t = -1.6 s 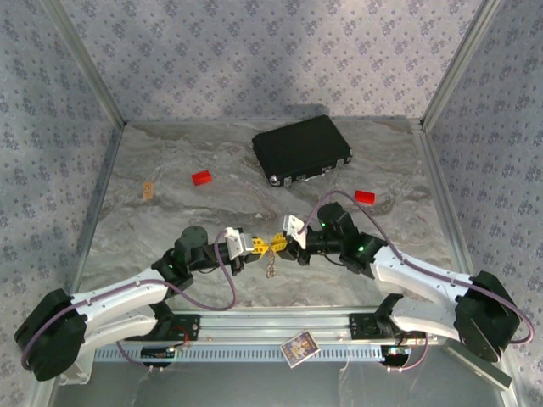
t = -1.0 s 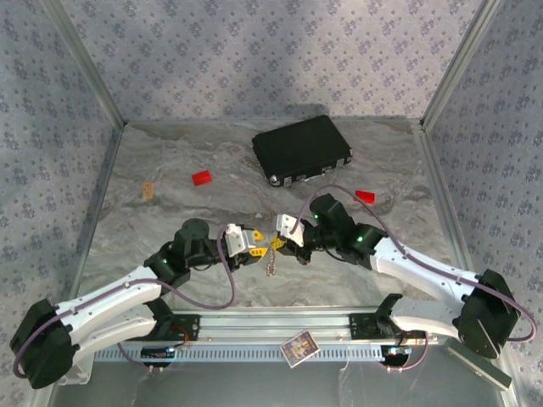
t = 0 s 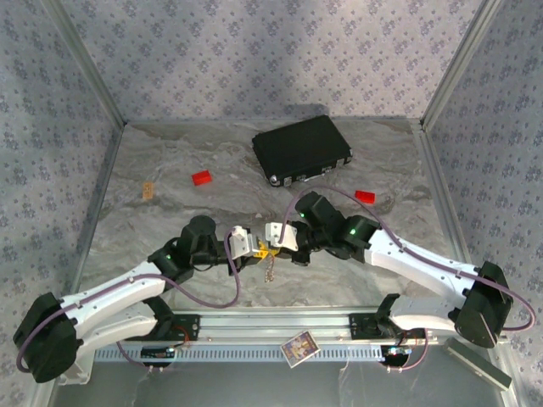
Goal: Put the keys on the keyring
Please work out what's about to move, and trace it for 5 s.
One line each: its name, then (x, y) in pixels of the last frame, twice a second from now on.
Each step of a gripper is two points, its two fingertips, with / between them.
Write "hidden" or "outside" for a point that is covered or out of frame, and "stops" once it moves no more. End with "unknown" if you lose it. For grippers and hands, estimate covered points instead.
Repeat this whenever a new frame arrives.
robot's right gripper: (272, 251)/(272, 250) (279, 250)/(280, 242) (279, 251)/(281, 243) (276, 251)/(276, 251) (274, 254)/(275, 247) (275, 254)/(276, 247) (277, 262)/(279, 251) (269, 260)/(271, 250) (267, 255)/(268, 252) (274, 254)/(274, 253) (279, 249)/(279, 249)

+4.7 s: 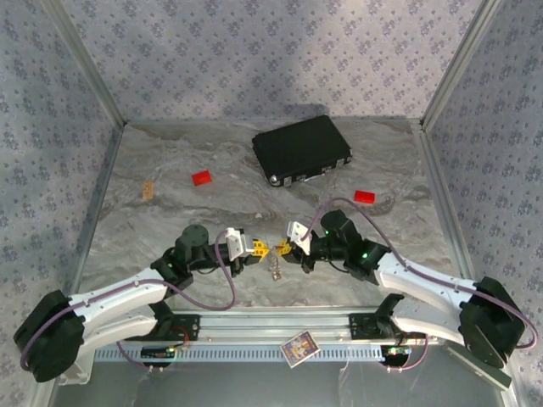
metal keyring plate with small rings: (272, 257) (272, 257) (271, 256) (271, 254) (256, 249) (242, 241) (259, 240) (266, 243) stops
key with red tag: (277, 248) (279, 248) (281, 247) (278, 244) (265, 238) (260, 233) (279, 234) hidden hidden (299, 233) hidden
robot's left gripper: (268, 250)/(268, 250) (269, 250)/(269, 251) (269, 245)/(270, 253) (249, 220)/(258, 235) (193, 200)/(212, 207) (180, 202)/(200, 206) (180, 203)/(199, 206) (185, 205)/(205, 208) (190, 206)/(209, 210) (209, 205)/(228, 212) (217, 213)/(235, 216)
robot's right gripper: (277, 251)/(278, 250) (280, 250)/(280, 249) (281, 246)/(281, 246) (284, 239)/(284, 238) (259, 237)/(259, 237) (256, 230)/(256, 230) (290, 236)/(290, 236) (301, 237)/(301, 237) (308, 229)/(310, 221) (304, 208)/(311, 200) (272, 244)/(279, 241)

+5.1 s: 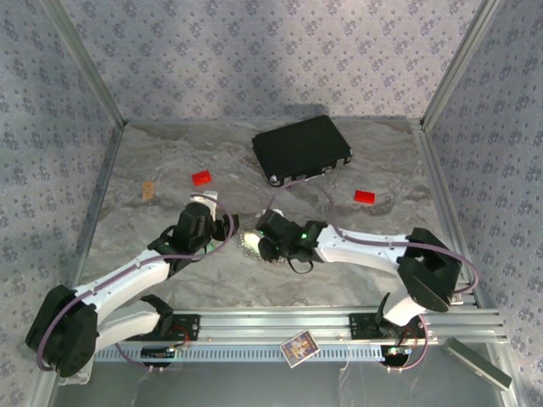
robot's left gripper: (216, 215)/(235, 216) (206, 215)/(225, 214) stops
robot's right gripper: (265, 248)/(273, 246) (260, 257)/(268, 256) (257, 254)/(261, 253) (264, 260)/(265, 260) (264, 262)/(272, 260) (272, 264)/(278, 264) (266, 260)/(270, 262) stops

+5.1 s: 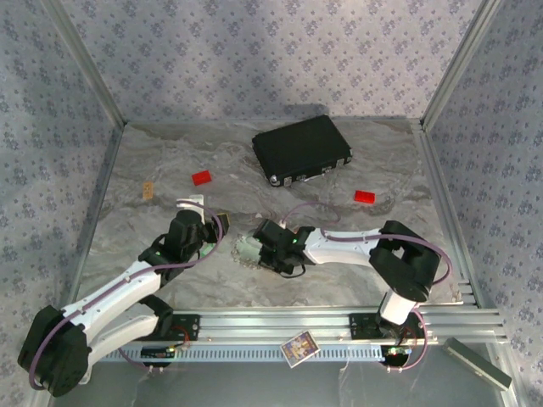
metal keyring plate with small rings: (260, 249) (258, 249) (264, 252) (265, 253) (267, 254) (268, 255) stops
robot's left gripper: (204, 217)/(223, 216) (204, 217)/(223, 216) (204, 217)/(223, 216) (205, 217)/(223, 217) (205, 218)/(224, 218) (206, 218)/(224, 218) (210, 222)/(228, 222) (226, 239)/(240, 239) (228, 254)/(237, 249) (233, 260)/(241, 254) (238, 262)/(242, 258)
robot's right gripper: (265, 263)/(268, 264) (264, 262)/(265, 263) (271, 263)/(271, 263) (286, 262)/(286, 262) (278, 263)/(278, 263) (279, 265)/(284, 263) (287, 255)/(295, 254) (294, 249)/(303, 249) stops

